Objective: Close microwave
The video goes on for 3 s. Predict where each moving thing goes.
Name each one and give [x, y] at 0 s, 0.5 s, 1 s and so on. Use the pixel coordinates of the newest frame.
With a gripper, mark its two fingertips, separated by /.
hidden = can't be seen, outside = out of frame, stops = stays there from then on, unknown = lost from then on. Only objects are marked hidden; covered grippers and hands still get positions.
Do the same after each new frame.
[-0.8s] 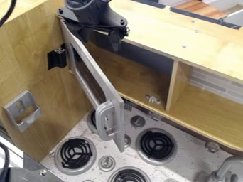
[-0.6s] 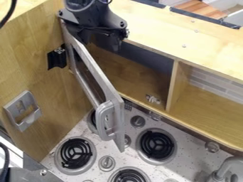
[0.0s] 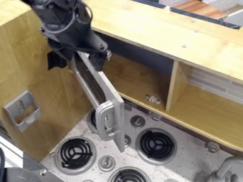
gray microwave door: [92, 84] [92, 84] [95, 83] [104, 77] [109, 73] [115, 67] [116, 66]
black robot gripper: [69, 61]/[99, 71] [72, 78]/[98, 88] [82, 88]/[107, 101] [97, 88]/[122, 101] [119, 81]/[144, 91] [133, 78]/[160, 85] [140, 75]/[167, 81]

